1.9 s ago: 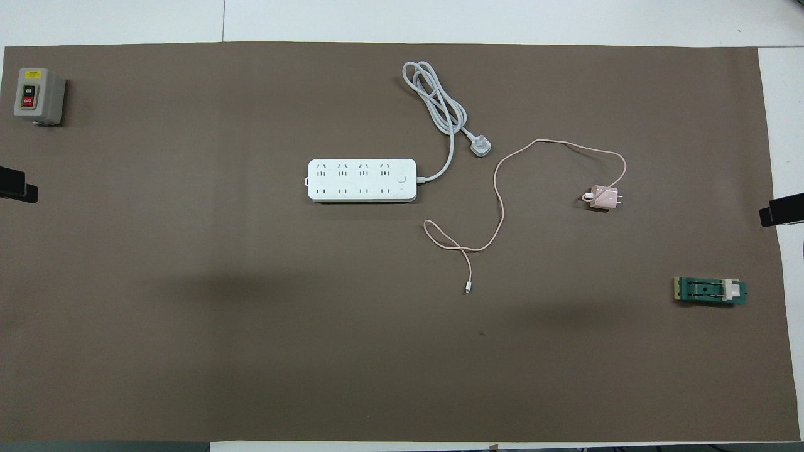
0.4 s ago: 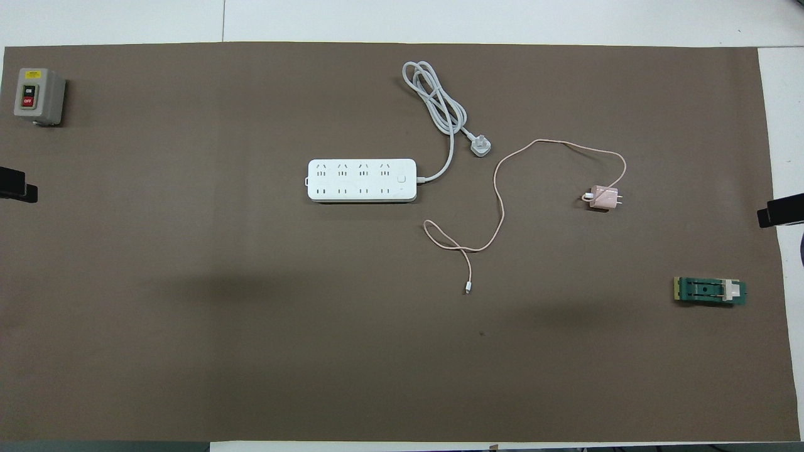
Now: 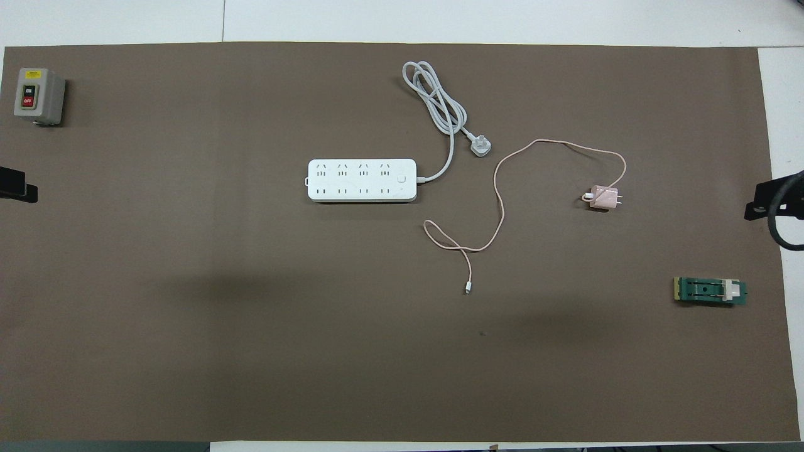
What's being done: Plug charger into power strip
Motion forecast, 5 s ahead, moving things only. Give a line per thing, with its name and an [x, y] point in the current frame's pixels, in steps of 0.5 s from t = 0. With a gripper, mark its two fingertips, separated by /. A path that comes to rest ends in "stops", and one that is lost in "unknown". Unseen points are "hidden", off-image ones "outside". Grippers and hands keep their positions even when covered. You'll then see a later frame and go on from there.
robot's left gripper: [28, 194]/outside [29, 194]/outside [59, 193]/outside [97, 182]/[32, 181] [115, 188]/[52, 187] [179, 197]/[136, 204] [258, 191]/[246, 204] [313, 199]/[318, 210] [336, 201]/[343, 211] [376, 202]/[379, 214] [398, 204]/[399, 217]
robot's right gripper: outside/[753, 212] [785, 247]/[734, 202] [734, 234]/[705, 182] [698, 226]/[678, 176] [661, 215]/[650, 169] [654, 212]/[648, 165] [639, 220]/[633, 175] [628, 220]/[624, 176] [610, 216]/[606, 173] [609, 221]/[604, 179] [603, 220]/[600, 187]

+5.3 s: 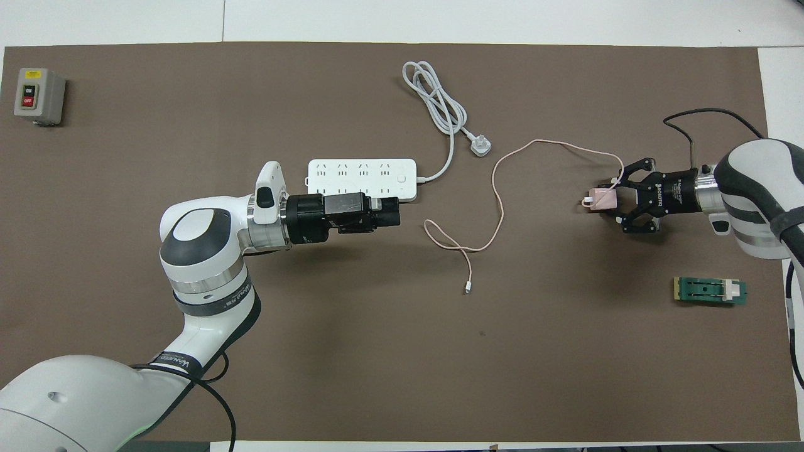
pink charger with cable: [603, 198] [592, 191] [568, 182] [521, 182] [464, 188] [419, 191] [389, 193] [378, 195] stops
robot's left gripper: [396, 203]/[398, 216] [393, 199]/[394, 213] [378, 190]/[381, 204] [378, 190]/[381, 204] [376, 189]/[379, 203] [378, 190]/[381, 204] [383, 192]/[384, 205] [388, 195]/[389, 208] [388, 194]/[388, 206] stops
robot's right gripper: [602, 211]/[600, 189] [589, 207]/[586, 184] [569, 195]/[565, 170] [525, 198]/[520, 171] [468, 205]/[462, 178] [417, 208]/[413, 180] [385, 212]/[381, 183] stops

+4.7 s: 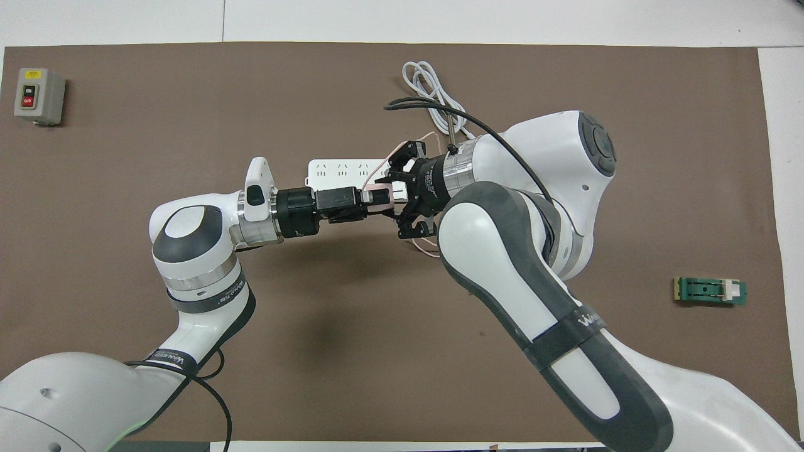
pink charger with cable: [378, 195] [379, 193] [379, 193] [380, 192] [374, 183] [358, 165] [315, 171] [241, 189] [165, 192] [90, 189] [43, 191]
robot's left gripper: [387, 194]/[387, 204] [392, 194]/[392, 199] [393, 195]/[393, 198] [394, 194]/[393, 197] [387, 187]/[387, 190] [368, 155]/[364, 161] [328, 169]/[321, 175] [253, 198]/[240, 201] [162, 200]/[145, 200] [124, 197]/[105, 197] outside
robot's right gripper: [384, 213]/[380, 185] [384, 212]/[380, 184] [384, 213]/[380, 182] [392, 221]/[385, 168] [443, 202]/[439, 150] [508, 197]/[496, 145] [586, 192]/[556, 146] [673, 185]/[624, 158] [753, 181]/[689, 181] outside/[744, 210] outside/[762, 206]

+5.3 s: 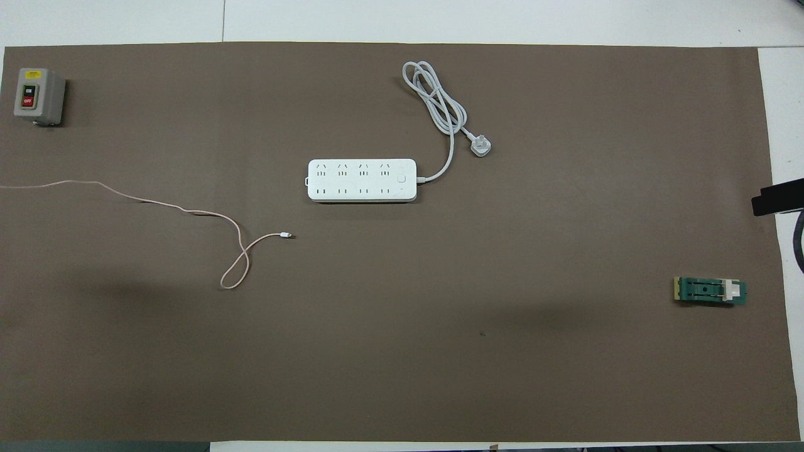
pink charger with cable: hidden [28, 188] [93, 185] [204, 181] [269, 172] [293, 157] [309, 171] hidden hidden hidden hidden
robot's left gripper: outside outside [113, 177]/[99, 193] [217, 177]/[215, 196] [274, 165]/[274, 183] [299, 145]/[299, 161] [314, 163]/[313, 178] [315, 170]/[315, 185] [316, 179]/[316, 194] [317, 181]/[317, 197] [323, 184]/[323, 199]

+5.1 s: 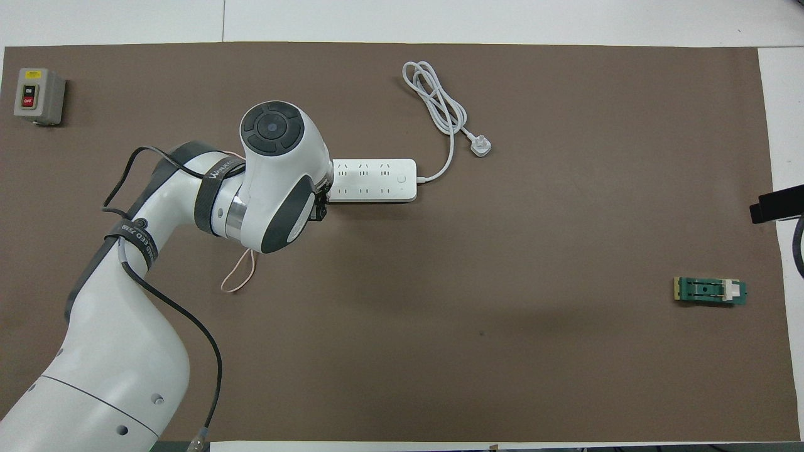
robot's left gripper: [324, 184]/[323, 199] [324, 185]/[323, 200] [322, 184]/[322, 199] [323, 183]/[323, 198] [324, 183]/[323, 198] [324, 183]/[323, 198] [324, 184]/[324, 198] [325, 184]/[324, 199] [330, 174]/[327, 206] [328, 164]/[324, 207] [301, 141]/[294, 189]

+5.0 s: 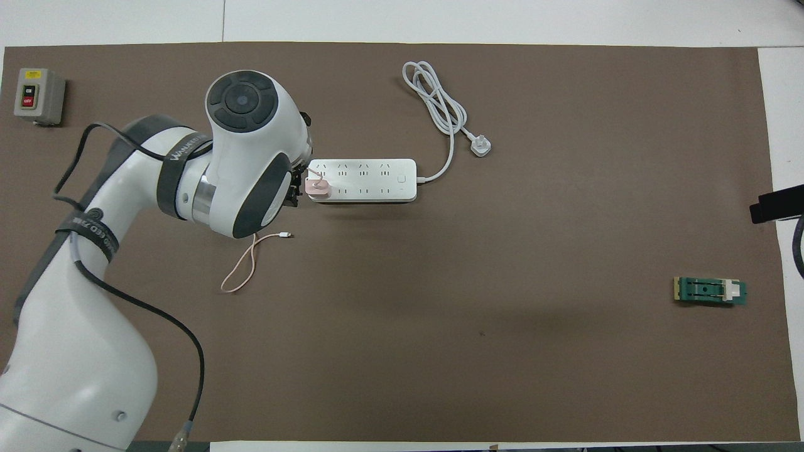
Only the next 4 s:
robot's left gripper: [302, 142]/[295, 189] [250, 123]/[233, 174] [174, 128]/[134, 173] [81, 153]/[16, 181] [33, 189]/outside [38, 213]/outside [46, 211]/outside [51, 205]/outside [60, 206]/outside

